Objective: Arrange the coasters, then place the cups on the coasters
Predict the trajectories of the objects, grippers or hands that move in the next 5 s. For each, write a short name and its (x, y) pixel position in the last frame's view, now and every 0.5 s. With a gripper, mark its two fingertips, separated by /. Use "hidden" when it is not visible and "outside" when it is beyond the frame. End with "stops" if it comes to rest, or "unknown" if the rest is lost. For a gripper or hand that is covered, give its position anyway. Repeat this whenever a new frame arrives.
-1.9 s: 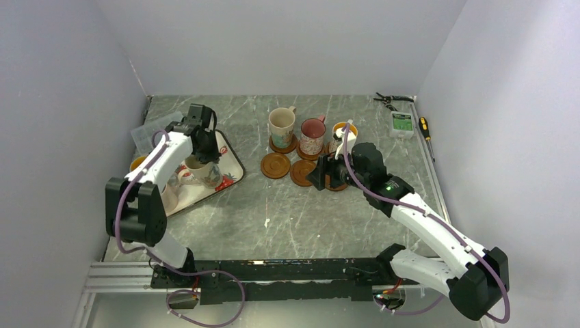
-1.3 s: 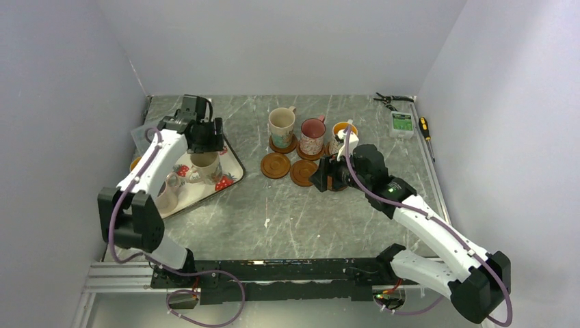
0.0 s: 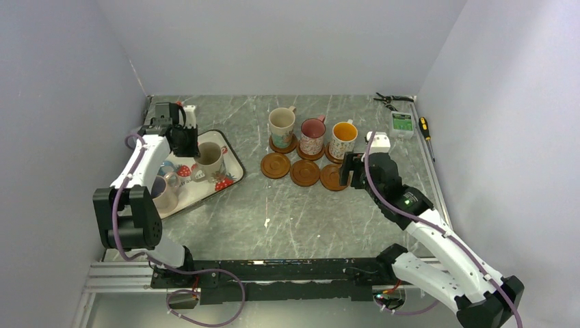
cream patterned mug: (208, 160) (208, 159) (244, 159) (256, 155) (265, 153) (268, 153) stops
robot's left gripper: (199, 155)/(199, 155) (196, 154)/(197, 154) (234, 151)/(234, 151) (253, 149)/(254, 149) (257, 143)/(258, 143) (259, 145)/(260, 145) (263, 144)/(263, 144) (262, 143)/(266, 144) (256, 138)/(272, 142) (218, 133)/(240, 134) (161, 179)/(186, 166)
robot's right gripper: (341, 169)/(363, 168) (364, 162)/(386, 168) (362, 163)/(384, 168) (361, 163)/(384, 167) (361, 163)/(384, 168) (361, 164)/(384, 168) (361, 165)/(384, 169) stops

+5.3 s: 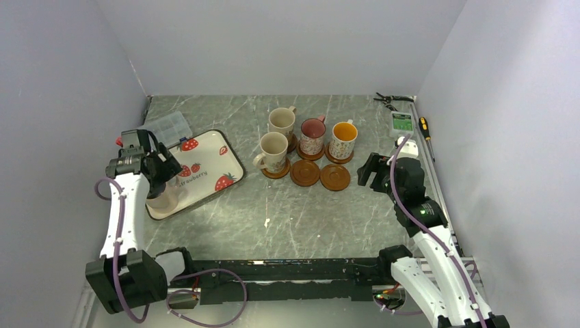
pale pink mug with purple interior: (163, 193) (163, 193) (167, 190) (173, 184) (179, 179) (182, 179) (186, 179) (189, 180) (200, 168) stops
robot's left gripper: (157, 189)/(179, 173) (168, 188)/(184, 177) (173, 184)/(177, 182) (178, 179)/(178, 179) (185, 166)/(188, 164) (183, 172)/(198, 166) (195, 173)/(203, 171) (201, 175)/(202, 175) (210, 157)/(213, 155) (200, 141)/(216, 137) (190, 140)/(205, 142)

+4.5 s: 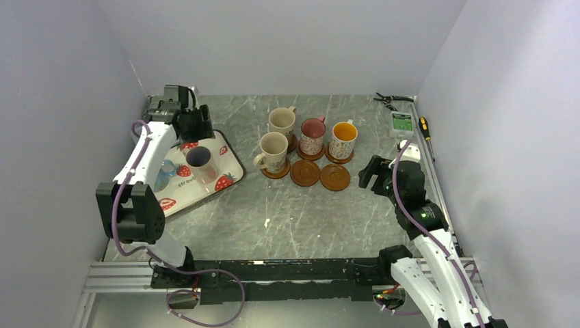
pale pink mug with purple interior: (201, 166) (201, 166) (203, 165) (207, 163) (210, 162) (214, 162) (216, 160) (212, 165) (214, 163) (211, 157) (239, 144)
robot's left gripper: (198, 140)/(214, 136) (190, 139)/(205, 142) (193, 143)/(206, 146) (193, 146)/(207, 149) (199, 148)/(203, 149) (195, 158)/(207, 159) (205, 154)/(209, 155) (196, 163)/(204, 163) (202, 159)/(206, 159) (199, 157)/(200, 157) (224, 141)/(225, 141)

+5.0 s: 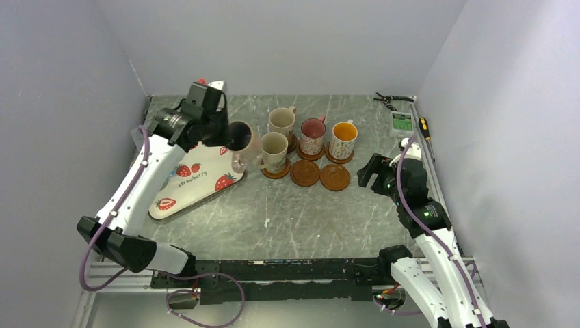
pale pink mug with purple interior: (242, 143) (277, 152) (313, 161) (314, 169) (314, 174) (315, 175) (322, 170) (335, 166) (321, 166) (310, 165) (307, 166)
robot's left gripper: (229, 140)/(230, 140) (291, 149)/(292, 150) (302, 155)/(303, 155) (304, 164)/(305, 164) (303, 169)/(303, 169) (306, 171)/(307, 171) (310, 168)/(313, 169) (294, 146)/(316, 149) (196, 119)/(216, 111) (169, 137)/(192, 129) (167, 137)/(190, 130)
robot's right gripper: (360, 171)/(382, 177) (366, 167)/(388, 174) (364, 164)/(383, 171) (330, 170)/(346, 173) (326, 167)/(343, 170) (325, 166)/(336, 168) (333, 169)/(335, 169) (350, 162)/(352, 162) (334, 161)/(336, 161) (323, 158)/(325, 158) (319, 161)/(321, 161)

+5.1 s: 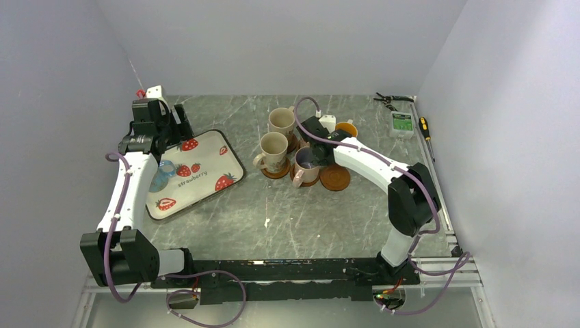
blue mug with orange interior: (151, 173) (151, 173) (151, 173) (151, 173) (151, 173) (151, 173) (151, 172) (163, 169) (194, 167) (201, 166) (201, 165)
robot's left gripper: (166, 137)/(190, 130) (167, 137)/(190, 130) (166, 137)/(190, 130) (170, 137)/(193, 131) (160, 155)/(183, 148) (144, 164)/(166, 154) (144, 162)/(155, 156) (161, 160)/(161, 160) (208, 160)/(209, 160) (198, 152)/(216, 153) (172, 165)/(189, 156)
robot's right gripper: (319, 161)/(321, 161) (318, 160)/(320, 160) (311, 156)/(322, 157) (307, 141)/(330, 144) (343, 137)/(363, 141) (344, 146)/(362, 151) (345, 146)/(363, 150) (347, 148)/(364, 152) (347, 148)/(364, 152) stops

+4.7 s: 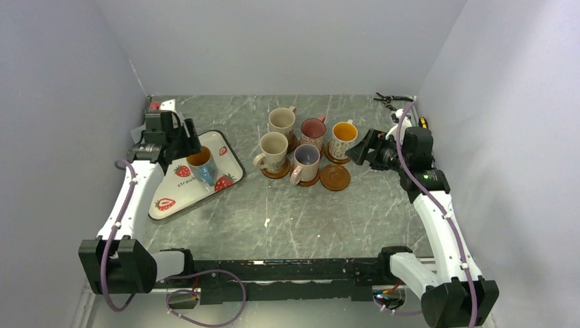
blue mug with orange interior: (201, 165) (201, 165) (203, 165) (206, 166) (209, 167) (245, 186) (267, 200) (266, 201) (267, 200) (282, 185) (327, 168)
robot's left gripper: (180, 151)/(200, 146) (179, 165)/(191, 158) (186, 168)/(192, 164) (185, 167)/(185, 167) (186, 167)/(186, 167) (232, 180)/(233, 180) (256, 195)/(256, 195) (255, 197)/(256, 197) (254, 194)/(254, 194) (245, 182)/(269, 182) (235, 155)/(260, 156)
robot's right gripper: (347, 152)/(364, 155) (348, 153)/(364, 156) (348, 155)/(365, 158) (348, 156)/(364, 159) (343, 159)/(363, 162) (307, 168)/(328, 167) (277, 185)/(298, 181) (273, 192)/(291, 189) (275, 195)/(277, 194) (290, 178)/(292, 177) (348, 156)/(351, 156)

